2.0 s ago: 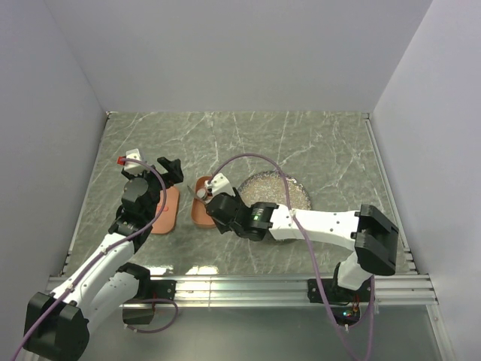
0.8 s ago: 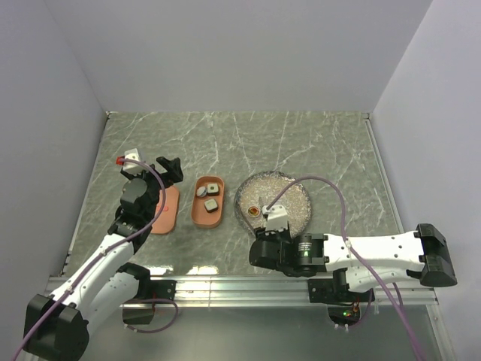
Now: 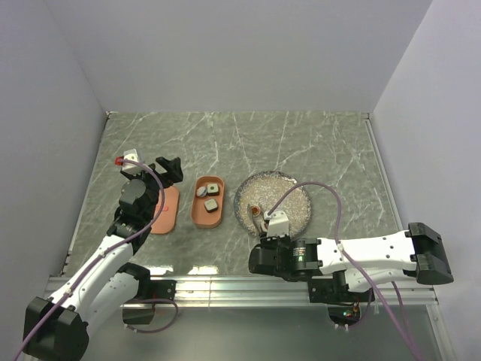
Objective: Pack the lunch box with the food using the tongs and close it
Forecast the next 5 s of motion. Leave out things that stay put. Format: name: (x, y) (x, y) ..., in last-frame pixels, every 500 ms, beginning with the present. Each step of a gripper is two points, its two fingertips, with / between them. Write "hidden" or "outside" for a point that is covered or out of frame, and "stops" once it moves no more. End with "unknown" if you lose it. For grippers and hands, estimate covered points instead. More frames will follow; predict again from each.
metal tongs: (263, 229) (255, 221) (237, 211) (219, 218) (214, 219) (213, 218) (220, 215) (247, 215) (268, 231) (272, 236) (269, 238)
round brown food piece: (256, 210) (244, 200) (223, 192) (203, 199) (197, 202) (198, 204) (199, 209) stops
robot's right gripper: (266, 250)/(275, 248) (259, 241)/(267, 239) (242, 232)/(250, 228) (224, 236)/(230, 231) (220, 236)/(226, 231) (219, 234)/(227, 229) (218, 232)/(230, 224) (254, 236)/(266, 231) (269, 255)/(282, 253) (273, 259)/(286, 257) (269, 263)/(281, 261)

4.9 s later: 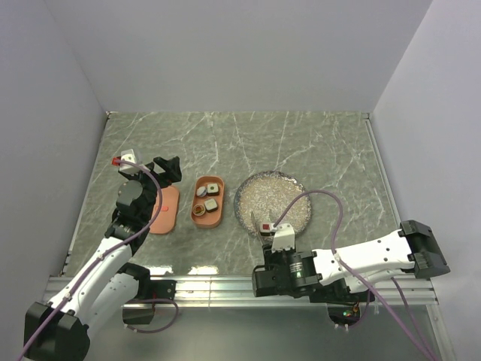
metal tongs: (269, 238) (270, 241) (267, 237) (257, 218) (230, 221) (220, 226) (219, 228) (219, 227) (219, 227) (220, 226) (228, 218)
sushi piece with red centre: (266, 227) (264, 228) (262, 223) (249, 204) (219, 208) (205, 214) (205, 216) (208, 214) stops
robot's right gripper: (270, 262)/(282, 260) (271, 264)/(282, 262) (270, 262)/(278, 260) (259, 234)/(268, 231) (233, 234)/(240, 229) (226, 243)/(233, 238) (226, 244)/(233, 239) (227, 242)/(235, 237) (227, 242)/(234, 237) (226, 243)/(236, 236) (230, 235)/(241, 228)

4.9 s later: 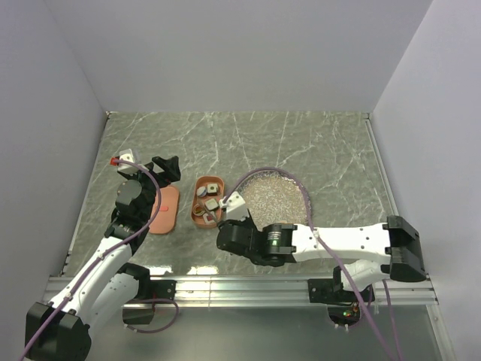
metal tongs: (224, 219) (257, 216) (277, 231) (288, 241) (287, 241) (277, 221) (235, 194) (222, 203) (220, 208) (222, 213) (222, 213)
sushi piece with orange centre: hidden hidden (282, 226) (282, 226) (280, 225) (269, 204) (224, 179) (208, 188) (208, 193) (212, 199) (211, 200)
robot's right gripper: (229, 236)/(240, 230) (256, 237)/(268, 233) (278, 259)/(291, 257) (285, 264)/(298, 264) (288, 266)/(297, 266) (277, 244)/(285, 244) (242, 213)/(249, 210) (229, 219)/(235, 215) (227, 225)/(234, 221) (232, 231)/(239, 227) (230, 231)/(241, 225)

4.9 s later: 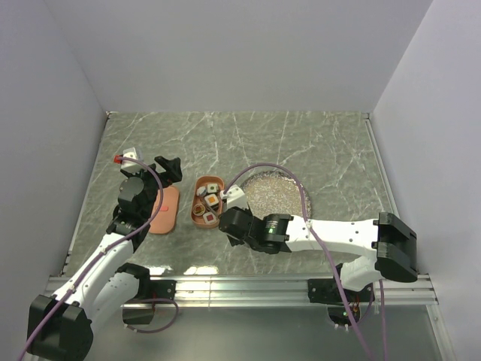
metal tongs: (222, 214) (220, 207) (259, 189) (309, 167) (322, 173) (334, 183) (338, 186) stops
robot's left gripper: (155, 164)/(178, 158) (155, 164)/(178, 158) (156, 165)/(179, 159) (157, 166)/(180, 160) (157, 167)/(180, 160) (158, 166)/(180, 160) (157, 166)/(180, 160) (156, 165)/(179, 159) (154, 166)/(177, 158) (142, 179)/(164, 167) (135, 201)/(158, 186)
robot's right gripper: (230, 231)/(241, 225) (226, 222)/(235, 217) (250, 189)/(259, 186) (302, 175)/(311, 176) (315, 181)/(325, 183) (325, 189)/(335, 192) (324, 195)/(337, 198) (323, 194)/(340, 199) (313, 175)/(332, 180) (291, 167)/(309, 168) (270, 172)/(286, 170)

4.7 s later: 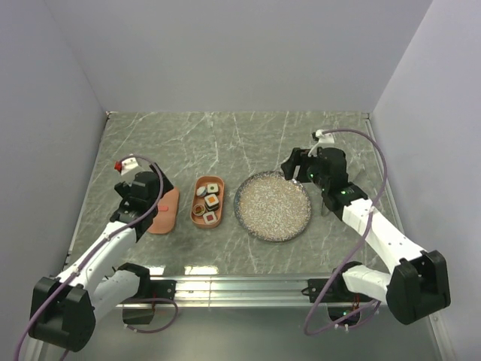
orange lunch box lid: (165, 210) (165, 210) (166, 210) (167, 210) (168, 211) (168, 208) (169, 205) (169, 202) (169, 199) (169, 195) (169, 192)
robot's left gripper: (139, 191)/(162, 178) (142, 202)/(163, 189) (162, 209)/(183, 199) (167, 212)/(180, 206) (178, 199)/(178, 199) (177, 194)/(177, 194) (175, 177)/(175, 177) (183, 160)/(183, 160) (167, 163)/(179, 159) (152, 182)/(160, 178) (158, 176)/(159, 176)
robot's right gripper: (282, 165)/(299, 165) (264, 173)/(280, 170) (263, 171)/(279, 168) (265, 169)/(281, 166) (267, 168)/(283, 165) (267, 168)/(284, 165) (268, 168)/(285, 165) (268, 170)/(285, 168) (261, 173)/(278, 170) (259, 173)/(275, 169) (260, 170)/(276, 166)

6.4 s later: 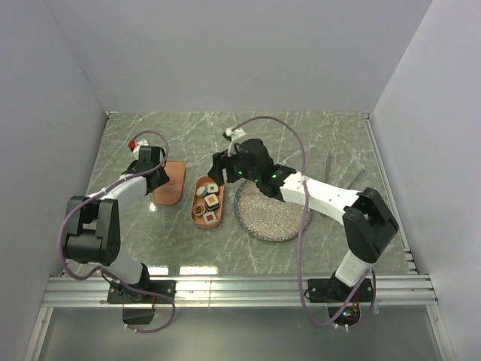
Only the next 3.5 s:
robot's right gripper: (209, 173)/(224, 166) (182, 182)/(194, 174) (173, 189)/(185, 181) (175, 188)/(188, 180) (177, 188)/(190, 180) (171, 178)/(181, 172) (174, 182)/(182, 177) (176, 191)/(185, 185)

